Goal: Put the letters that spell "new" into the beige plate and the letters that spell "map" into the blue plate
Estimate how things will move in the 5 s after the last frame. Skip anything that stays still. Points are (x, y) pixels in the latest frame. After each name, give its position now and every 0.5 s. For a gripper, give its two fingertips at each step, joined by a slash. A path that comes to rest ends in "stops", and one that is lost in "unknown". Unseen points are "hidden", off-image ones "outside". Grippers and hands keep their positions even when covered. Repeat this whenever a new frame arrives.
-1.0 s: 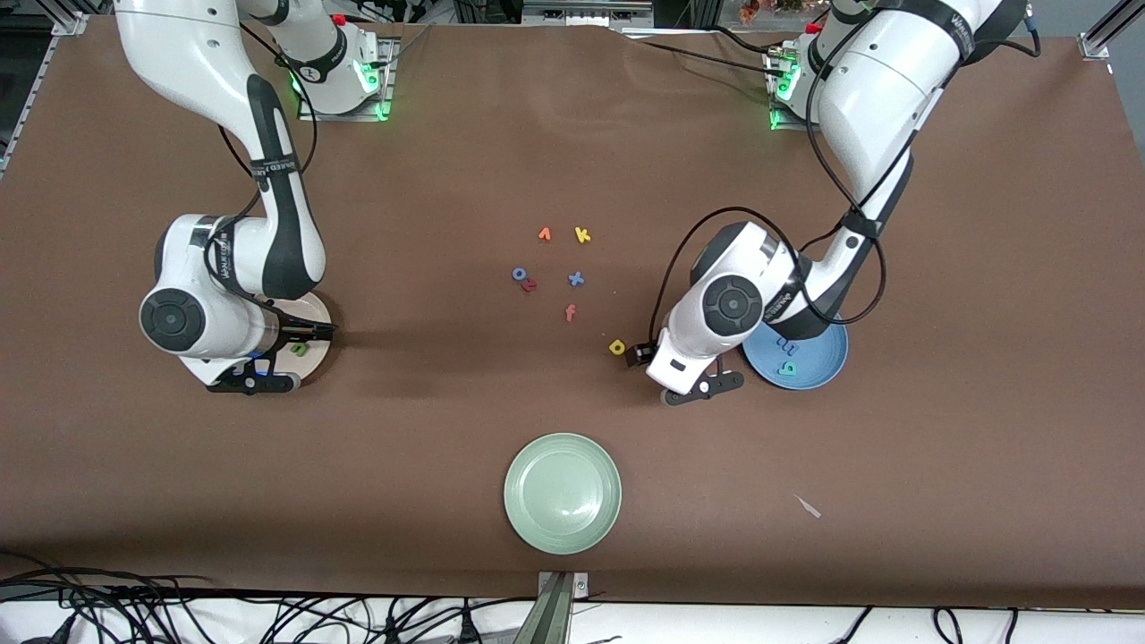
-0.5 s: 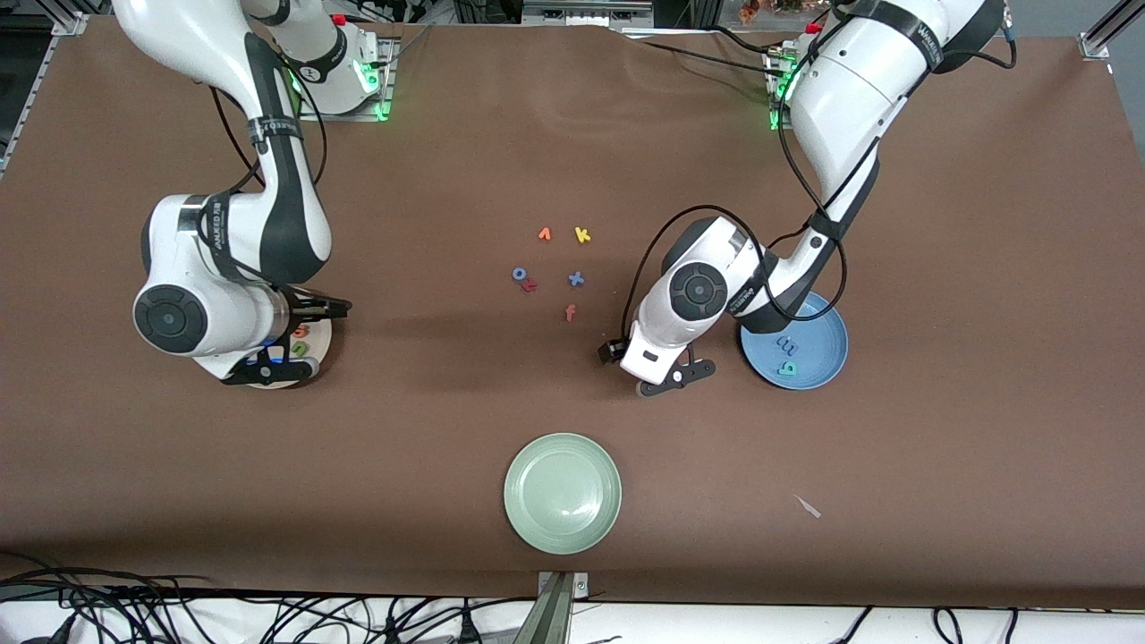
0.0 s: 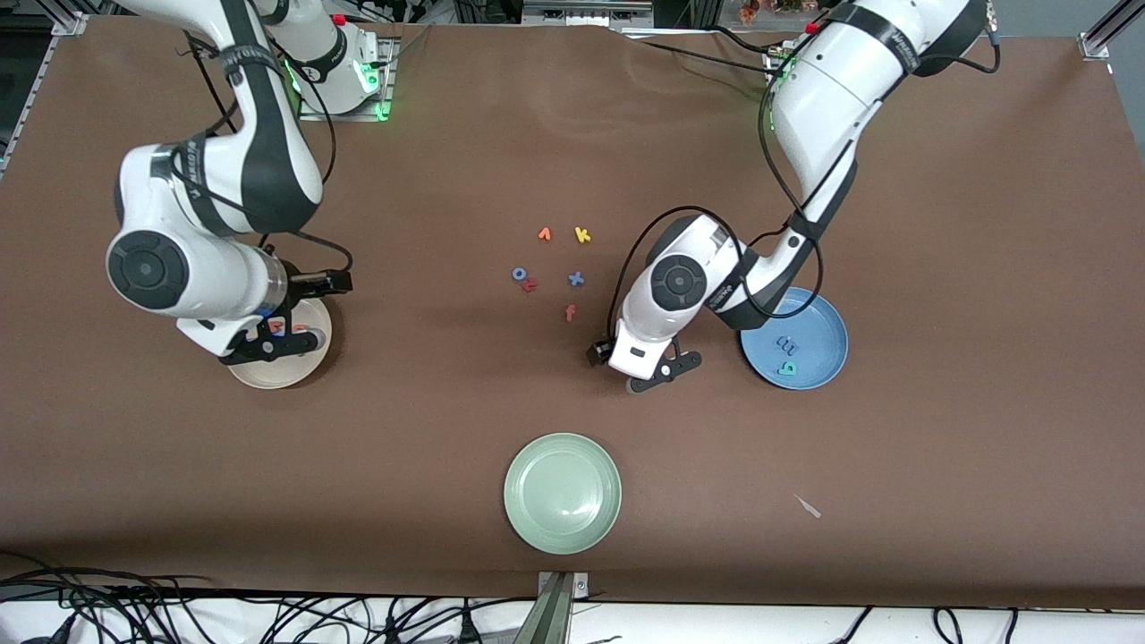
robot's left gripper: (600, 357)/(640, 340) (599, 352)/(632, 338) (605, 348)/(629, 338) (612, 347)/(624, 342) (653, 355)/(667, 350) (724, 358)/(739, 355) (757, 352)/(772, 351) (784, 349)/(798, 349) (774, 347)/(816, 352) (814, 327)/(875, 336) (866, 298)/(937, 307)
robot's right gripper: (283, 296)/(340, 287) (239, 254)/(300, 240) (178, 224)/(244, 215) (135, 223)/(203, 218) (140, 225)/(208, 220) stops

